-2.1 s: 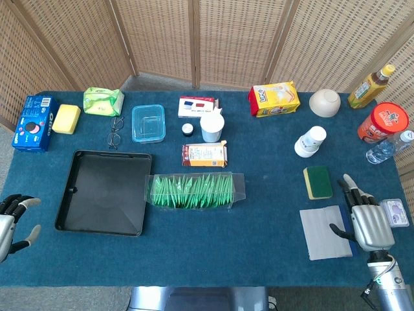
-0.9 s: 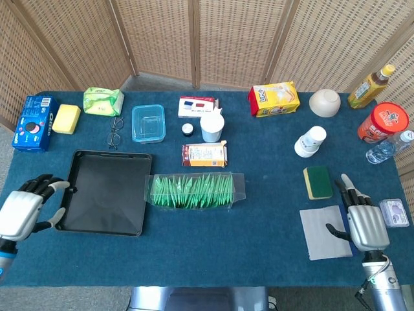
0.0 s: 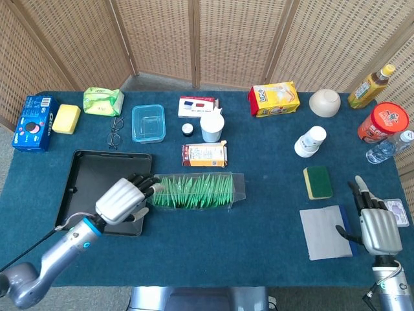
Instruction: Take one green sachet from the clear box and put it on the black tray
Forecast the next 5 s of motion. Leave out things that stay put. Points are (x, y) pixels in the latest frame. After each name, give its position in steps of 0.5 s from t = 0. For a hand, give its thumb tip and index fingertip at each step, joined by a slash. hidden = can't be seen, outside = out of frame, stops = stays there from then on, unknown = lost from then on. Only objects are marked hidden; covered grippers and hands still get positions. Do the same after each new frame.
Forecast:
clear box with hinged lid: (194, 190) (194, 190) (194, 190) (194, 189) (194, 186) (194, 184) (194, 181) stops
left robot hand: (148, 209)/(163, 187) (170, 201)/(186, 179) (180, 189)/(190, 177) (180, 178)/(186, 171) (183, 167)/(186, 161) (181, 163)/(185, 151) (180, 163)/(189, 134) (164, 179)/(180, 158) (171, 193)/(186, 181) (180, 193)/(195, 182) (186, 192)/(200, 181)
right robot hand: (336, 226)/(357, 176) (340, 229)/(362, 180) (338, 229)/(360, 181) (338, 230)/(360, 182) (338, 230)/(360, 182) (337, 229)/(359, 181) (337, 229)/(360, 181) (337, 229)/(359, 180) (339, 230)/(361, 181) (341, 231)/(363, 183) (342, 232)/(366, 185)

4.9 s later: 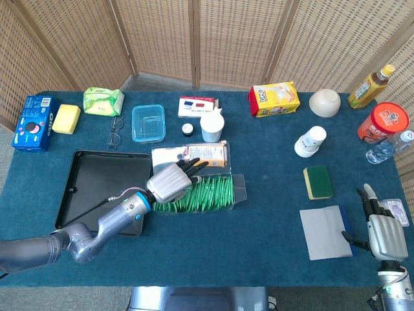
green sachet: (189, 195) (189, 195) (189, 195) (189, 195) (189, 195) (190, 193) (187, 187) (180, 175) (136, 168) (112, 178) (114, 188)
left robot hand: (186, 192)/(200, 181) (189, 192)/(199, 183) (190, 191)/(199, 183) (190, 191)/(197, 184) (191, 190)/(198, 183) (191, 188)/(199, 180) (187, 180)/(193, 172) (172, 172)/(175, 163) (126, 168)/(127, 157) (104, 177)/(105, 167) (97, 179)/(103, 158)
right robot hand: (342, 232)/(365, 185) (343, 232)/(367, 185) (343, 232)/(368, 185) (343, 233)/(368, 186) (344, 234)/(369, 187) (344, 233)/(369, 186) (343, 231)/(367, 184) (342, 230)/(365, 183) (337, 227)/(359, 179) (334, 225)/(354, 177) (334, 223)/(355, 175)

